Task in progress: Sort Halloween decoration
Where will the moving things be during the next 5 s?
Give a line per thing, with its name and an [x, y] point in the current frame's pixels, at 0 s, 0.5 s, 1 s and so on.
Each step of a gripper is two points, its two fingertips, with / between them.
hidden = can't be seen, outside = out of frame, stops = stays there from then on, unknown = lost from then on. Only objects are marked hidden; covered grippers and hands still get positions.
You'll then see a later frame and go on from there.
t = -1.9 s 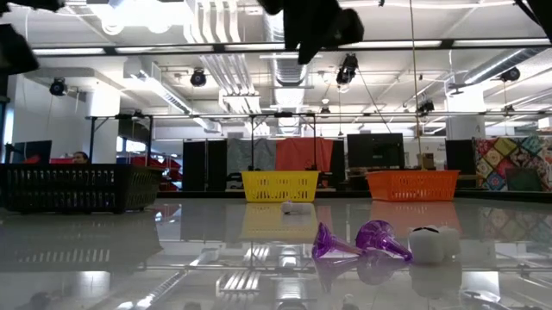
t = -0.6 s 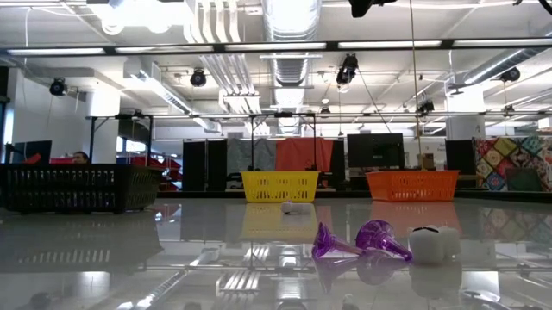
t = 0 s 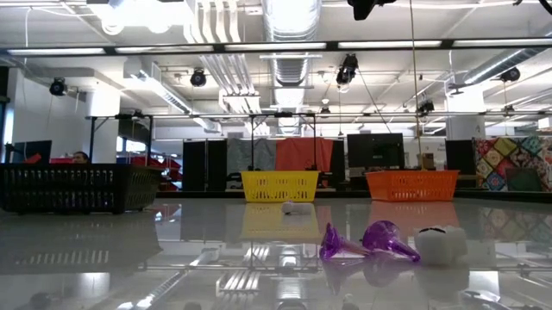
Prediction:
robot's left gripper: outside outside [100, 97]/[100, 97] [185, 122]/[185, 122] [234, 127]/[234, 127] [259, 147]/[259, 147] [263, 145]/[265, 141] [218, 141]/[218, 135] [187, 92]/[187, 83] [167, 69]/[165, 60] [161, 72]/[159, 63]
robot's right gripper: [360, 5]/[361, 17] [352, 15]/[353, 25] [335, 42]/[338, 48] [326, 60]/[331, 63] [326, 66]/[332, 68] [329, 72]/[334, 74] [330, 73]/[335, 75] [344, 75]/[349, 77] [326, 101]/[332, 106] [301, 147]/[307, 152] [295, 181]/[300, 184]

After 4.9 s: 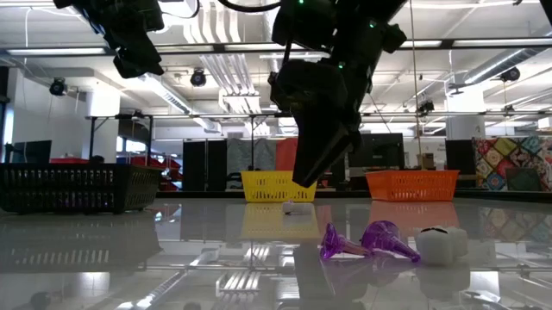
white ghost toy: [298, 208] [298, 208] [298, 208] [318, 189] [338, 172] [365, 167] [391, 162] [407, 159] hidden hidden hidden
robot's left gripper: [161, 72]/[159, 63] [161, 73]/[159, 63] [162, 73]/[160, 64] [165, 82]/[164, 72] [164, 82]/[163, 73] [166, 83]/[164, 74] [176, 89]/[174, 81] [197, 87]/[196, 77] [222, 104]/[220, 94] [250, 127]/[247, 122] [261, 165]/[263, 158]
robot's right gripper: [298, 178]/[302, 182] [293, 193]/[298, 197] [301, 220]/[306, 224] [298, 220]/[298, 220] [339, 168]/[339, 168] [384, 146]/[384, 146] [406, 162]/[408, 162] [406, 162]/[411, 162] [405, 146]/[413, 146] [397, 121]/[407, 122] [389, 113]/[400, 114]

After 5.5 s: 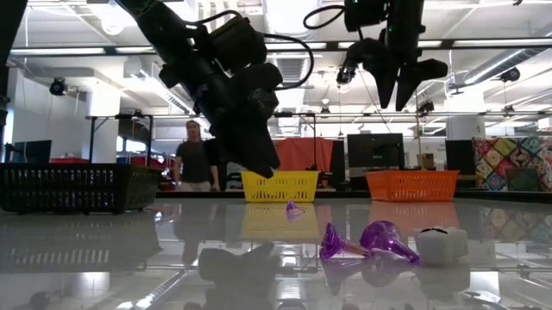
purple plastic funnel: [295, 208] [295, 208] [295, 208] [295, 208] [298, 206] [266, 190] [208, 165] [173, 151] hidden hidden hidden
robot's left gripper: [271, 175]/[277, 168] [278, 170]/[284, 163] [285, 165]/[290, 158] [285, 209]/[292, 203] [292, 207]/[298, 202] [301, 221]/[302, 221] [243, 179]/[243, 179] [142, 157]/[142, 157] [108, 167]/[108, 167] [119, 157]/[116, 150] [129, 129]/[126, 120]
robot's right gripper: [386, 108]/[398, 110] [384, 104]/[397, 107] [384, 103]/[397, 106] [384, 102]/[396, 106] [383, 102]/[396, 106] [384, 103]/[397, 106] [385, 103]/[397, 106] [386, 102]/[397, 106] [384, 100]/[395, 104] [396, 70]/[405, 80] [426, 107]/[422, 122]

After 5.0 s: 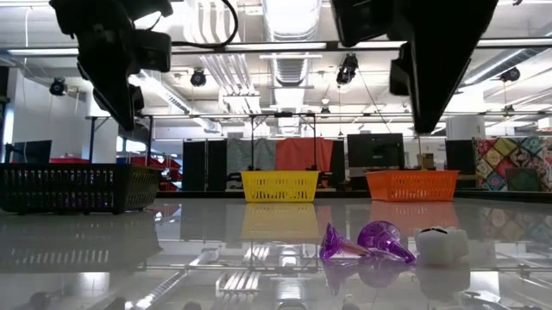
white ghost toy: [441, 245] [441, 245] [431, 247] [421, 248] [411, 249] [438, 227] [432, 202] [425, 177] [420, 158] [422, 161] [423, 164]
purple plastic funnel: [384, 241] [384, 241] [378, 242] [372, 242] [366, 243] stops
robot's left gripper: [129, 129]/[126, 120] [127, 122]/[124, 112] [122, 124]/[119, 114] [120, 124]/[117, 115] [120, 124]/[117, 115] [114, 126]/[111, 117] [107, 126]/[103, 117] [102, 122]/[99, 112] [86, 80]/[85, 68] [49, 70]/[50, 57] outside
robot's right gripper: [426, 107]/[422, 122] [449, 162]/[431, 178] [453, 223]/[425, 230] [444, 193]/[411, 207] [439, 254]/[415, 255] [444, 216]/[443, 216] [429, 125]/[429, 125] [421, 130]/[422, 130] [421, 153]/[421, 153] [417, 162]/[422, 161] [425, 155]/[430, 154]

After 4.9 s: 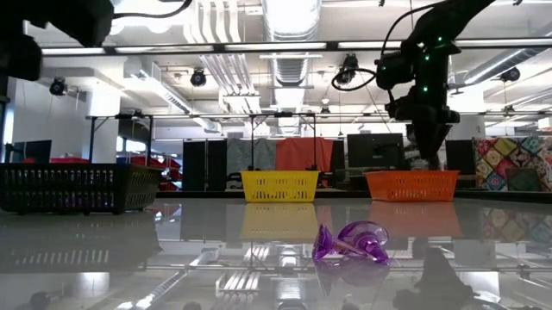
white ghost toy: hidden hidden hidden hidden hidden hidden hidden hidden hidden [236, 87] [278, 76]
robot's left gripper: outside outside outside outside outside outside outside outside outside [198, 108]/[198, 108] [272, 77]/[272, 77]
robot's right gripper: [425, 158]/[431, 158] [409, 142]/[415, 141] [416, 139]/[424, 138] [417, 136]/[423, 136] [418, 136]/[422, 136] [417, 136]/[421, 136] [419, 136]/[423, 136] [420, 136]/[425, 136] [410, 118]/[414, 128] [406, 48]/[405, 72] [353, 35]/[356, 60]

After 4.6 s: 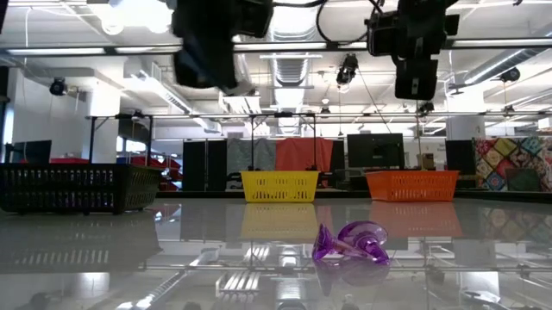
white ghost toy: [236, 87] [281, 76] [297, 76] [306, 69] [306, 71] [306, 72] [305, 72] [319, 79] [374, 120] hidden hidden
robot's left gripper: [223, 93]/[223, 93] [275, 79]/[275, 79] [297, 78]/[297, 78] [308, 71]/[308, 71] [304, 76]/[304, 76] [305, 74]/[305, 74] [304, 75]/[304, 75] [297, 78]/[297, 77] [266, 96]/[265, 93] [254, 102]/[254, 98] [250, 104]/[250, 100]
robot's right gripper: [410, 41]/[408, 66] [335, 34]/[339, 58] [309, 47]/[319, 67] [296, 52]/[307, 71] [307, 62]/[320, 80] [303, 64]/[314, 79] [307, 71]/[308, 73] [311, 74]/[312, 75] [371, 122]/[371, 123] [410, 143]/[411, 143] [414, 163]/[419, 162]

